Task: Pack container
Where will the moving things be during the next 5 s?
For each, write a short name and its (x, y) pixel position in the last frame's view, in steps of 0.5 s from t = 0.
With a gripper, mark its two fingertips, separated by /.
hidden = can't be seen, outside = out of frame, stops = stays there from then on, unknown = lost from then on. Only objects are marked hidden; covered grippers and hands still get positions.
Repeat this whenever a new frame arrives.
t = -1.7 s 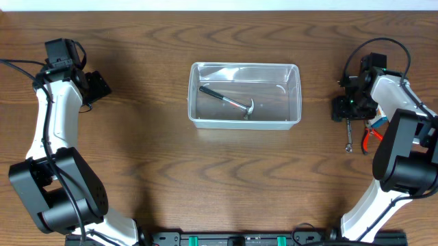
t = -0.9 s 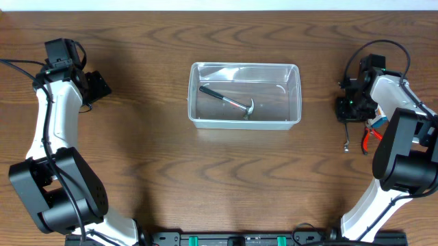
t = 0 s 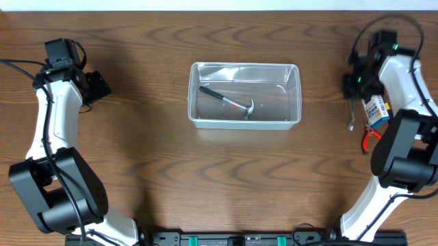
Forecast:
silver wrench: (352, 105) (306, 66) hidden (257, 92) (257, 112) (257, 114) stops
robot's right gripper: (350, 93)/(350, 93) (326, 19)/(326, 19) (248, 47)/(248, 47) (247, 90)/(247, 89) (247, 113)/(250, 96) (248, 91)/(265, 68) (328, 67)/(363, 50) (380, 62)/(415, 55) (365, 93)/(393, 89) (353, 110)/(378, 106) (359, 109)/(372, 107)

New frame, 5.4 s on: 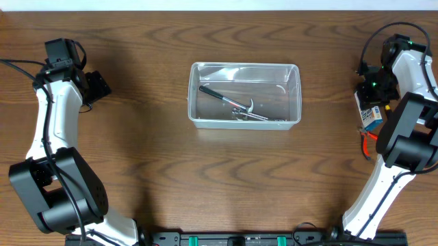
blue and white box: (368, 107) (369, 93) (355, 29) (274, 51) (253, 87) (255, 104) (254, 109) stops
robot's right gripper: (363, 108)/(367, 108) (364, 91)/(368, 91) (342, 28)/(346, 26) (255, 51)/(257, 48) (249, 93)/(250, 89) (253, 114)/(254, 110) (248, 116)/(258, 91) (273, 57)/(299, 33) (347, 42)/(386, 35) (379, 66)/(426, 64) (352, 104)/(389, 103)

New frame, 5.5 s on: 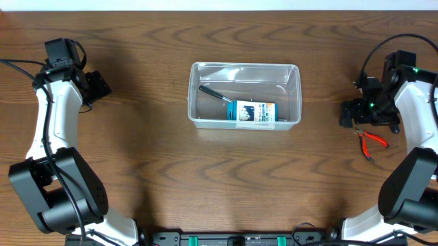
red-handled pliers: (370, 142) (370, 142) (370, 142) (370, 142) (367, 141) (366, 134) (367, 91) (342, 69) (299, 74) (256, 80) (245, 88)
robot's right gripper: (341, 123)/(372, 121) (350, 135)/(380, 134) (344, 144)/(373, 142) (344, 149)/(369, 146) (351, 146)/(358, 145) (352, 143)/(353, 143) (366, 95)/(368, 95) (310, 41)/(312, 40) (253, 62)/(254, 61) (248, 89)/(249, 88) (244, 100)/(245, 99)

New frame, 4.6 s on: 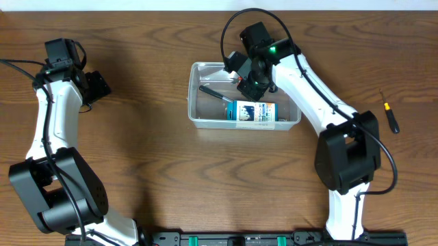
red-handled pliers: (247, 81) (245, 90) stops
black and yellow screwdriver: (390, 113) (390, 113) (390, 113) (390, 113) (390, 113) (390, 113) (390, 113) (390, 113) (390, 113) (388, 113) (378, 66)
robot's right gripper: (247, 92)/(248, 91) (241, 105)/(248, 96) (238, 101)/(258, 80) (377, 51)/(426, 40) (423, 84)/outside (391, 106)/(414, 107) (381, 114)/(401, 116) (380, 117)/(399, 118) (385, 118)/(396, 119) (389, 120)/(391, 120) (381, 70)/(383, 70)

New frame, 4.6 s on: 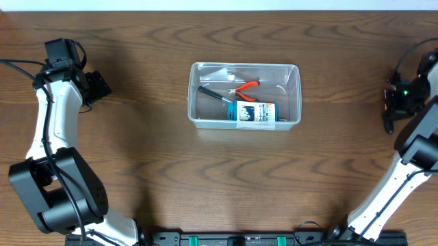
black and yellow screwdriver: (387, 113) (376, 54) (280, 41) (233, 82) (242, 106) (246, 110) stops
robot's right gripper: (387, 118)/(389, 118) (371, 57)/(373, 56) (268, 51)/(269, 49) (237, 90)/(237, 88) (249, 110)/(249, 108) (243, 115)/(253, 91) (246, 49)/(270, 24) (307, 32)/(343, 17) (312, 29)/(350, 19) (318, 23)/(360, 12) (415, 41)/outside

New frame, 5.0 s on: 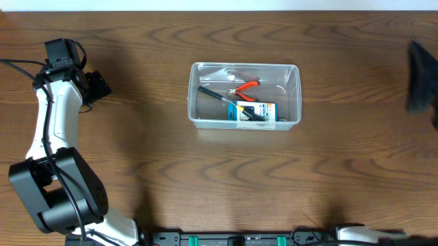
robot's left gripper: (67, 106)/(98, 91) (67, 106)/(98, 91) (67, 106)/(98, 90) (67, 106)/(98, 91) (67, 106)/(98, 91) (67, 106)/(98, 91) (67, 106)/(98, 91) (67, 106)/(98, 91) (67, 106)/(98, 91) (53, 87)/(89, 69) (1, 109)/(53, 82)
robot's right gripper: (415, 41)/outside (434, 129)/outside (369, 139)/(432, 133) (335, 129)/(380, 127) (321, 133)/(360, 133) (317, 136)/(354, 136) (322, 135)/(359, 136) stops

